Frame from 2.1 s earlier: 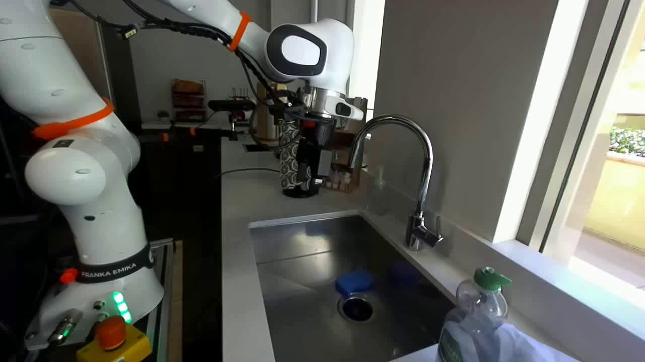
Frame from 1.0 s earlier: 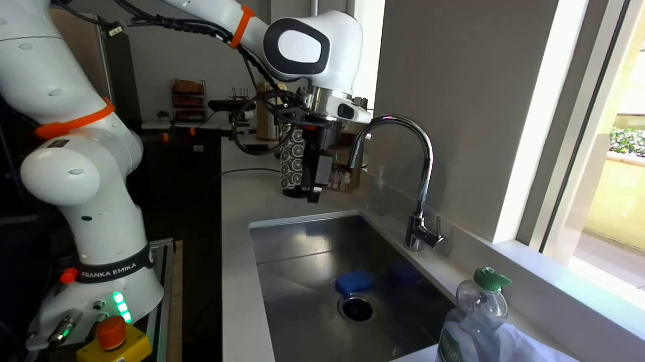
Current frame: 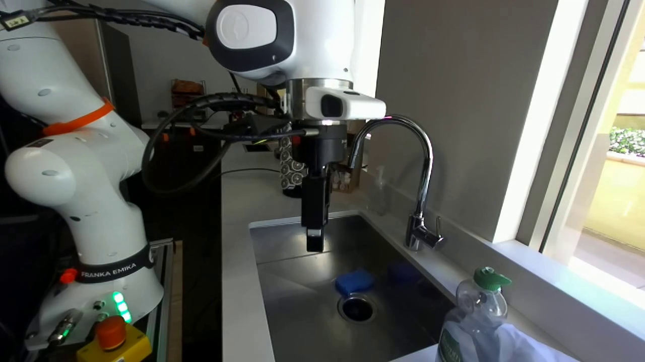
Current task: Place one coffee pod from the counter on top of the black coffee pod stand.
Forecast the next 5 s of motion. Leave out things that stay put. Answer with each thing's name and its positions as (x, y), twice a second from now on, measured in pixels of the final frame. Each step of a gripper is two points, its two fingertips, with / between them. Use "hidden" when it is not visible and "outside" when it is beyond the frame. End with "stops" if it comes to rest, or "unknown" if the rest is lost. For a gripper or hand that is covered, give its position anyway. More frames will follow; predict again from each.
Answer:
gripper: (316, 250)/(321, 225) (310, 263)/(319, 234) (307, 277)/(316, 244) (308, 316)/(308, 268) (316, 356)/(311, 297) outside/(315, 307) outside/(309, 314) outside/(316, 333) outside/(316, 343) outside/(318, 354) outside

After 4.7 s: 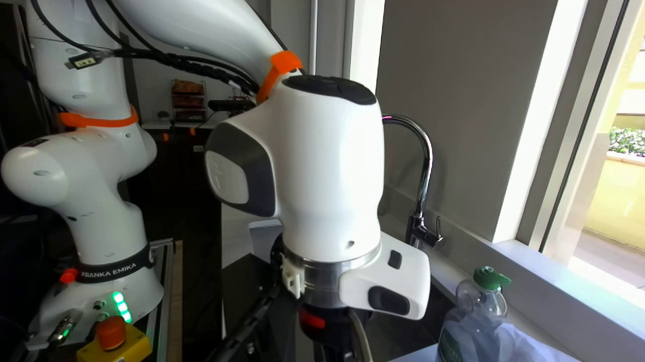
white coffee pod: hidden hidden hidden hidden hidden (352, 267) (349, 237) (345, 199) (343, 191) (342, 176) (338, 153)
gripper: outside/(320, 361) outside outside outside outside/(346, 345) (369, 307)/(347, 284) (365, 230)/(341, 219) (355, 189)/(333, 184) (354, 188)/(333, 183) (354, 173)/(333, 171) (348, 147)/(329, 148)

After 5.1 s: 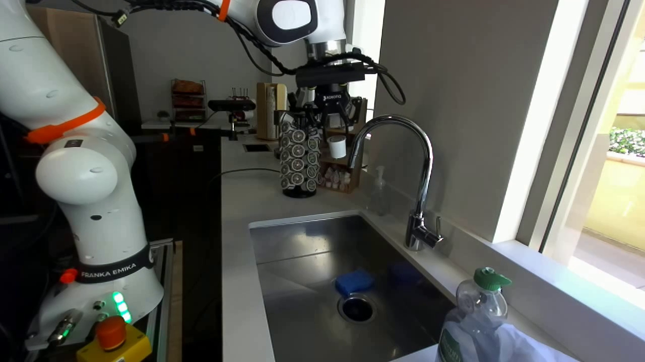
white coffee pod: (337, 147) (330, 134) (328, 134) (321, 122) (317, 109) (315, 106) (312, 103) (307, 100) (303, 98) stops
gripper: (347, 141)/(328, 143) (337, 127)/(320, 131) (336, 128)/(319, 131) (327, 116)/(312, 120) (322, 101)/(310, 106) (322, 101)/(311, 106) (315, 93)/(306, 99) (306, 93)/(299, 99) (305, 91)/(300, 96) (302, 92)/(299, 97) (299, 97)/(299, 101)

